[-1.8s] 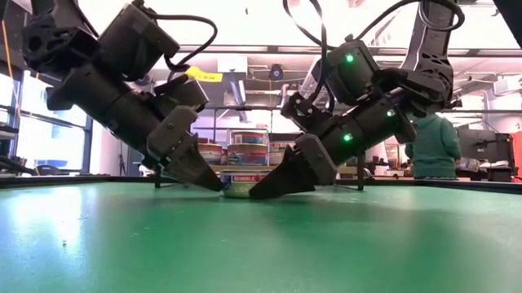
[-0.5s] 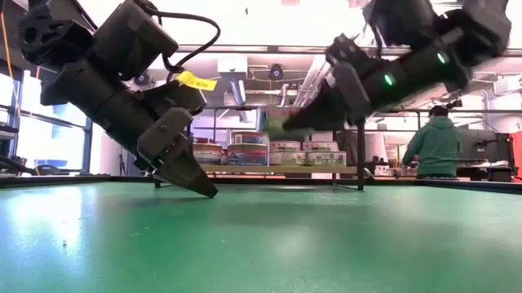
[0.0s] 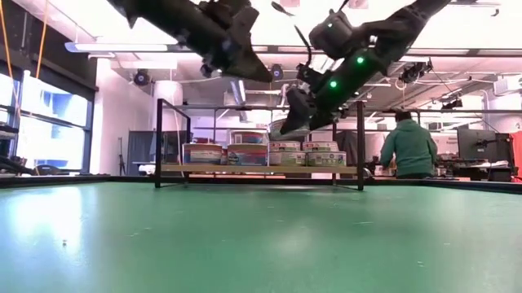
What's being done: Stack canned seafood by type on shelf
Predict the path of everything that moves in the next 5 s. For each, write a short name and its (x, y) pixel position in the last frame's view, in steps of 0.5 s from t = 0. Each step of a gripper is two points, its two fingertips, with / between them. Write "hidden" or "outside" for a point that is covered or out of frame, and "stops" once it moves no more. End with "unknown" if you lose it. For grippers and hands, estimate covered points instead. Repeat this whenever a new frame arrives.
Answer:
green Bumble Bee tuna can: (288, 130) (287, 142) stops
robot's left gripper: (270, 83)/(270, 83) (277, 105)/(277, 105) (278, 124)/(278, 124) (280, 126)/(280, 126) (279, 138)/(279, 138) (279, 138)/(279, 138) (283, 128)/(283, 128) (266, 63)/(266, 63) (191, 47)/(191, 47) outside outside
robot's right gripper: (282, 130)/(301, 130) (281, 147)/(300, 147) (279, 147)/(298, 147) (275, 143)/(293, 143) (278, 143)/(296, 143) (285, 118)/(302, 121) (288, 115)/(304, 118) (283, 110)/(298, 111) (278, 91)/(288, 94) (279, 73)/(285, 81) (278, 70)/(284, 77)

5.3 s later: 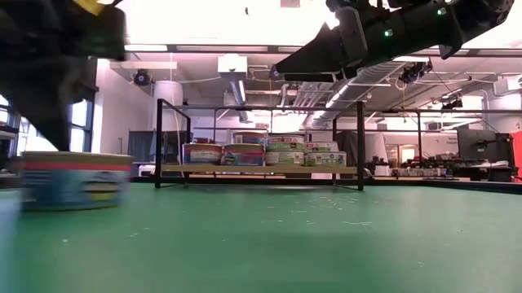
blue Wild Planet can: (73, 181) (149, 180) (149, 180) (172, 180) (195, 180) (205, 177) (212, 172) (219, 168) (203, 162) (200, 175) (210, 181)
robot's left gripper: (44, 165)/(44, 165) (113, 116)/(112, 115) (91, 174)/(82, 180) (136, 187)/(147, 198) (164, 185)/(181, 197) (185, 176)/(201, 189) (203, 191)/(222, 196) (196, 177)/(219, 178) (176, 170)/(193, 164) (169, 190)/(176, 193) (183, 183)/(196, 182)
robot's right gripper: (277, 68)/(284, 76) (281, 79)/(288, 89) (281, 80)/(289, 91) (273, 117)/(281, 134) (237, 156)/(260, 163) (225, 180)/(249, 182) (228, 189)/(252, 190) (229, 192)/(253, 193) stops

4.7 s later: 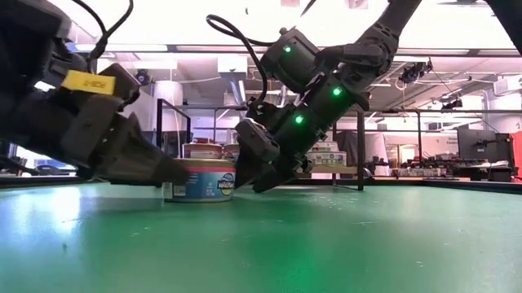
blue Wild Planet can: (199, 181) (217, 181) (221, 181) (224, 181) (228, 181) (229, 181) (227, 181) (225, 181) (218, 180) (210, 178) (204, 175)
robot's left gripper: (174, 184)/(184, 180) (194, 176)/(209, 180) (200, 183)/(218, 188) (200, 183)/(218, 192) (207, 184)/(222, 189) (215, 199)/(228, 199) (215, 198)/(226, 203) (218, 190)/(234, 194) (188, 196)/(199, 204) (179, 194)/(193, 198) (191, 189)/(209, 190)
robot's right gripper: (229, 192)/(254, 195) (228, 192)/(252, 195) (235, 182)/(258, 183) (241, 189)/(265, 188) (237, 188)/(262, 188) (237, 187)/(261, 189) (235, 188)/(260, 191) (232, 196)/(258, 199) (229, 194)/(256, 197) (230, 195)/(256, 197) (227, 193)/(252, 195)

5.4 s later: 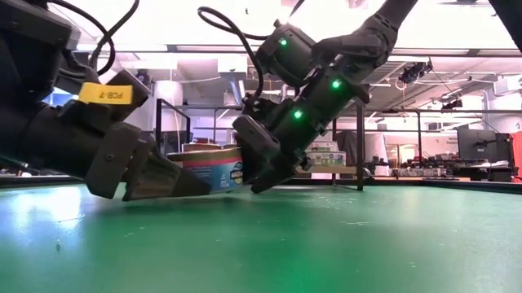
blue Wild Planet can: (206, 172) (207, 177) (210, 181) (212, 181) (217, 181) (228, 181) (233, 178) (230, 167) (219, 120) (219, 88) (219, 97)
robot's left gripper: (192, 183)/(205, 188) (178, 184)/(189, 191) (186, 200)/(199, 206) (189, 195)/(201, 199) (192, 193)/(206, 196) (210, 198)/(225, 199) (228, 186)/(244, 187) (219, 173)/(237, 173) (209, 134)/(230, 132) (205, 80)/(225, 77) (209, 98)/(235, 99)
robot's right gripper: (227, 193)/(252, 195) (247, 198)/(270, 196) (246, 196)/(269, 194) (252, 189)/(277, 190) (246, 184)/(272, 186) (243, 181)/(269, 185) (243, 186)/(270, 189) (254, 178)/(279, 179) (317, 174)/(335, 162) (340, 170)/(359, 152) (336, 169)/(355, 151)

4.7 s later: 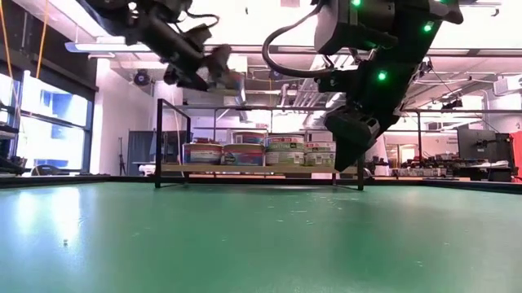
blue Wild Planet can: (223, 84) (217, 105) (217, 105) (216, 104) (220, 94) (224, 91) (225, 97) (224, 107) (234, 105) (239, 91) (237, 81)
robot's left gripper: (212, 86)/(233, 82) (204, 107)/(231, 108) (194, 112)/(222, 114) (198, 114)/(226, 116) (211, 89)/(234, 98) (207, 99)/(232, 107) (194, 98)/(223, 105) (199, 114)/(226, 125) (211, 114)/(236, 122) (228, 98)/(249, 87) (224, 94)/(243, 75)
robot's right gripper: (339, 169)/(358, 151) (332, 166)/(349, 147) (327, 163)/(343, 143) (323, 162)/(339, 143) (323, 162)/(338, 143) (322, 162)/(337, 143) (322, 162)/(337, 142) (322, 149)/(336, 124) (342, 126)/(344, 108) (290, 94)/(285, 58) (248, 100)/(245, 63)

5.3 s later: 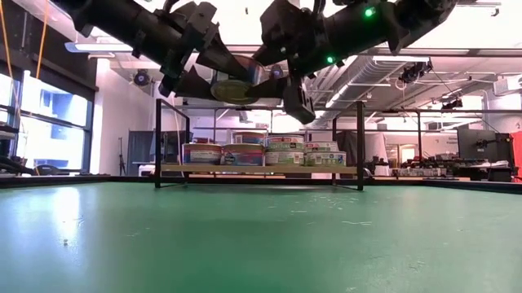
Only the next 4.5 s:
blue Wild Planet can: (237, 81) (243, 100) (233, 110) (223, 121) (213, 131) (214, 133) (214, 134) (212, 139) stops
robot's left gripper: (225, 95)/(243, 75) (210, 92)/(225, 77) (166, 61)/(181, 49) (161, 51)/(177, 44) (161, 51)/(177, 44) (162, 49)/(179, 41) (162, 49)/(179, 41) (162, 49)/(179, 41) (162, 49)/(179, 41) (160, 44)/(176, 34)
robot's right gripper: (246, 94)/(245, 71) (253, 106)/(250, 86) (229, 98)/(227, 84) (212, 125)/(212, 113) (213, 134)/(213, 123) (218, 139)/(220, 127) (215, 139)/(217, 127) (213, 143)/(215, 128) (211, 137)/(213, 121) (232, 93)/(233, 87)

